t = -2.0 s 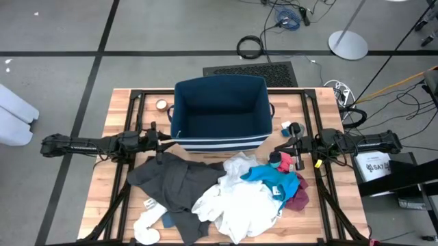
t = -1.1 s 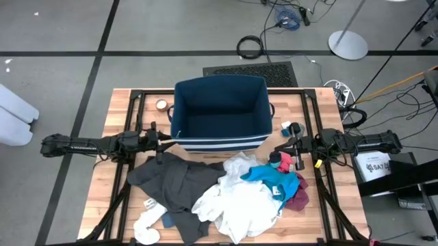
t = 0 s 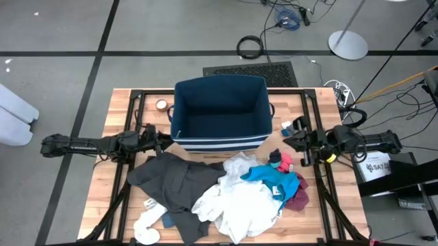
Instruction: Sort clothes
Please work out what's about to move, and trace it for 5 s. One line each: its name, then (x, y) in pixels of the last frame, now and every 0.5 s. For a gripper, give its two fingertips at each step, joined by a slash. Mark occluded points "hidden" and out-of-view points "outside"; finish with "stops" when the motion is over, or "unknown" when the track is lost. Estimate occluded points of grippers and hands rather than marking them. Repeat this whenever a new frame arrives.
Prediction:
robot's left gripper: (176, 136)/(177, 139) (175, 132)/(177, 135) (177, 145)/(176, 150) (172, 145)/(170, 150) (183, 167)/(181, 173) (185, 178)/(184, 184) (189, 181)/(187, 186) (190, 183)/(188, 188) (194, 185)/(191, 194) (189, 186)/(185, 198) (188, 186)/(187, 191)
robot's right gripper: (283, 140)/(283, 140) (289, 132)/(289, 132) (274, 148)/(272, 144) (255, 165)/(252, 158) (253, 190)/(249, 183) (243, 199)/(239, 192) (242, 198)/(238, 192) (240, 195)/(237, 189) stops

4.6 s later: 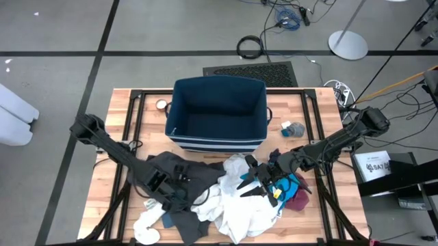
dark gray garment: (178, 189) (179, 189) (182, 186) (198, 175) (197, 169) (195, 164) (193, 160) (193, 157) (197, 158) (213, 161) (246, 161)
robot's left gripper: (189, 185)/(185, 196) (189, 188)/(188, 189) (190, 172)/(190, 173) (193, 152)/(193, 152) (190, 143)/(190, 144) (182, 129)/(182, 130) (174, 113)/(175, 114) (177, 117)/(177, 117) (178, 118)/(178, 119) (178, 120)/(178, 121) (192, 145)/(192, 146)
robot's right gripper: (240, 195)/(237, 189) (239, 194)/(236, 188) (241, 191)/(237, 185) (240, 192)/(237, 185) (241, 196)/(238, 190) (239, 192)/(236, 186) (224, 177)/(224, 170) (193, 185)/(193, 178) (199, 168)/(199, 167) (233, 155)/(233, 155) (262, 144)/(262, 144)

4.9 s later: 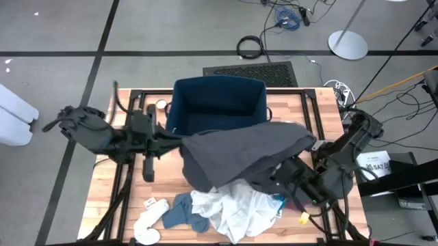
dark gray garment: (246, 159) (244, 170) (242, 182) (244, 184) (244, 179) (241, 177) (244, 167) (249, 164) (245, 176) stops
robot's left gripper: (189, 139)/(189, 140) (200, 171)/(200, 172) (202, 179)/(202, 180) (205, 183)/(205, 187) (194, 176)/(194, 187) (181, 165)/(180, 177) (183, 156)/(183, 167) (192, 164)/(193, 174) (196, 167)/(197, 177) (198, 167)/(199, 177) (201, 150)/(202, 159)
robot's right gripper: (264, 140)/(264, 140) (264, 150)/(264, 150) (258, 177)/(258, 177) (249, 172)/(249, 172) (247, 162)/(247, 162) (249, 158)/(249, 158) (248, 151)/(248, 151) (262, 79)/(262, 79) (249, 136)/(249, 135) (242, 147)/(243, 139) (242, 138)/(243, 130)

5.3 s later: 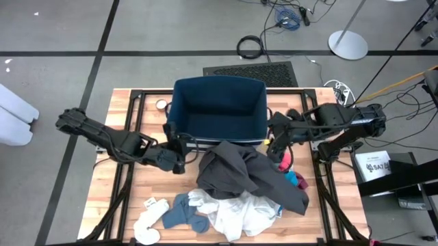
dark gray garment: (245, 176) (245, 176) (245, 176) (244, 174) (242, 174) (243, 136) (233, 109) (216, 89) (215, 100) (214, 113) (214, 119)
robot's right gripper: (266, 144)/(272, 135) (269, 169)/(277, 156) (258, 186)/(263, 171) (255, 177)/(260, 164) (253, 169)/(253, 169) (264, 108)/(264, 108) (259, 36)/(259, 36) (215, 19)/(215, 19) (221, 58)/(221, 58) (200, 102)/(200, 102) (203, 113)/(204, 112)

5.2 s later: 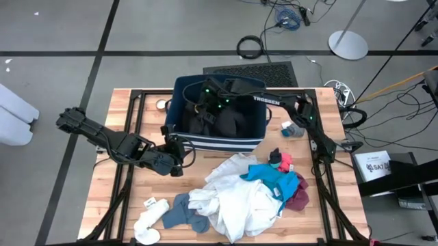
robot's left gripper: (190, 140)/(192, 150) (190, 140)/(192, 150) (190, 141)/(192, 150) (196, 153)/(197, 163) (205, 178)/(203, 188) (210, 189)/(207, 198) (214, 198)/(209, 206) (216, 199)/(212, 207) (223, 202)/(218, 209) (223, 204)/(222, 205) (217, 190)/(217, 190)
robot's right gripper: (207, 114)/(209, 112) (204, 101)/(209, 93) (232, 120)/(235, 110) (253, 191)/(257, 175) (241, 232)/(245, 217) (241, 224)/(241, 209) (239, 220)/(238, 209) (234, 210)/(234, 210) (234, 211)/(234, 211) (234, 211)/(234, 211) (230, 207)/(230, 207)

